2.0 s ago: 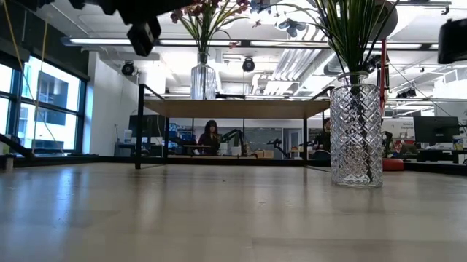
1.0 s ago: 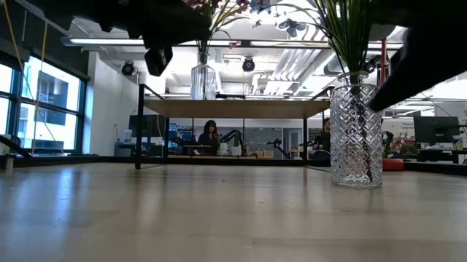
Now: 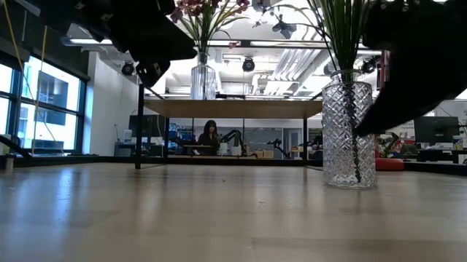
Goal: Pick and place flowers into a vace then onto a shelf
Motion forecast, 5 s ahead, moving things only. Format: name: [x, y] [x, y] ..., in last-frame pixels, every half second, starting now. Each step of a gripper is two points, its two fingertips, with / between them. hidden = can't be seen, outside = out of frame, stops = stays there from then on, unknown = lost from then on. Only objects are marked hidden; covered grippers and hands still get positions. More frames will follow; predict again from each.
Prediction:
diamond-patterned glass vase with blue flowers: [350, 131] [350, 131] [350, 131] [350, 131] [350, 131] [350, 131] [350, 131] [350, 131] [333, 131] [326, 131] [318, 131]
robot's left gripper: [195, 53]/[193, 43] [189, 39]/[185, 26] outside outside outside [204, 4]/outside [205, 12]/outside [205, 15]/[204, 1] [204, 18]/[203, 4] [204, 20]/[203, 6] [202, 31]/[201, 18]
robot's right gripper: [358, 133]/[361, 137] [428, 161]/[409, 168] [426, 160]/[408, 167] [408, 154]/[395, 161] [408, 151]/[395, 161] [395, 149]/[399, 163] [411, 153]/[409, 166] [375, 140]/[376, 149] [340, 125]/[347, 132] [313, 130]/[326, 137] [303, 128]/[318, 130]

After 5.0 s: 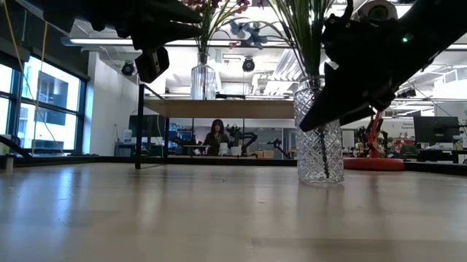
diamond-patterned glass vase with blue flowers: [318, 131] [325, 134] [323, 135] [317, 135] [311, 106] [305, 57] [320, 19] [309, 42] [297, 68] [294, 76] [293, 78]
robot's left gripper: [202, 31]/[201, 18] [197, 43]/[197, 30] [193, 54]/[194, 42] [192, 58]/[193, 46] [192, 58]/[193, 46] [192, 58]/[192, 46] [195, 61]/[196, 50] [197, 63]/[198, 53] stops
robot's right gripper: [303, 128]/[318, 130] [310, 143]/[325, 148] [302, 141]/[317, 139] [295, 137]/[307, 137] [285, 123]/[300, 126] [277, 70]/[292, 76] [312, 19]/[329, 26] [291, 49]/[305, 53] [282, 70]/[294, 74] [280, 77]/[292, 80] [276, 81]/[290, 84]

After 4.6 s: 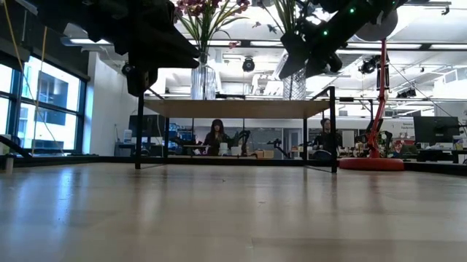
robot's left gripper: [198, 64]/[199, 54] [196, 67]/[198, 57] [195, 68]/[197, 58] [195, 68]/[197, 58] [196, 67]/[197, 57] [195, 68]/[197, 58] [193, 65]/[194, 55] [196, 60]/[197, 49] [199, 63]/[201, 53] outside outside
robot's right gripper: [281, 77]/[293, 80] [275, 84]/[289, 87] [280, 77]/[294, 79] [295, 85]/[308, 83] [320, 46]/[332, 60] [366, 34]/[371, 53] outside outside/[358, 25] [404, 12]/[378, 49] [388, 53]/[375, 81] [384, 56]/[373, 83]

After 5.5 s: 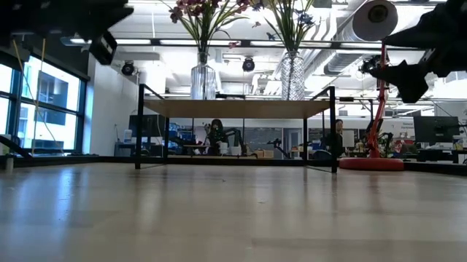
robot's left gripper: [132, 6]/outside [112, 21]/[106, 12] [103, 41]/[97, 34] [103, 53]/[98, 46] [102, 53]/[98, 46] [102, 54]/[97, 47] [102, 53]/[97, 47] [102, 53]/[97, 46] [102, 53]/[97, 46] [100, 60]/[95, 54] [109, 81]/[106, 77]
robot's right gripper: [382, 43]/[368, 72] [378, 49]/[367, 76] [379, 48]/[367, 75] [362, 61]/[360, 83] [357, 68]/[359, 88] [355, 77]/[358, 95] [354, 63]/[356, 83] stops

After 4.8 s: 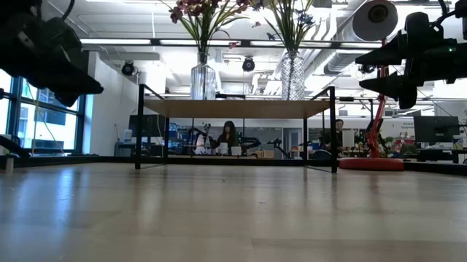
robot's left gripper: [101, 89]/[97, 84] [121, 51]/[118, 44] [126, 67]/[124, 62] [115, 62]/[111, 55] stops

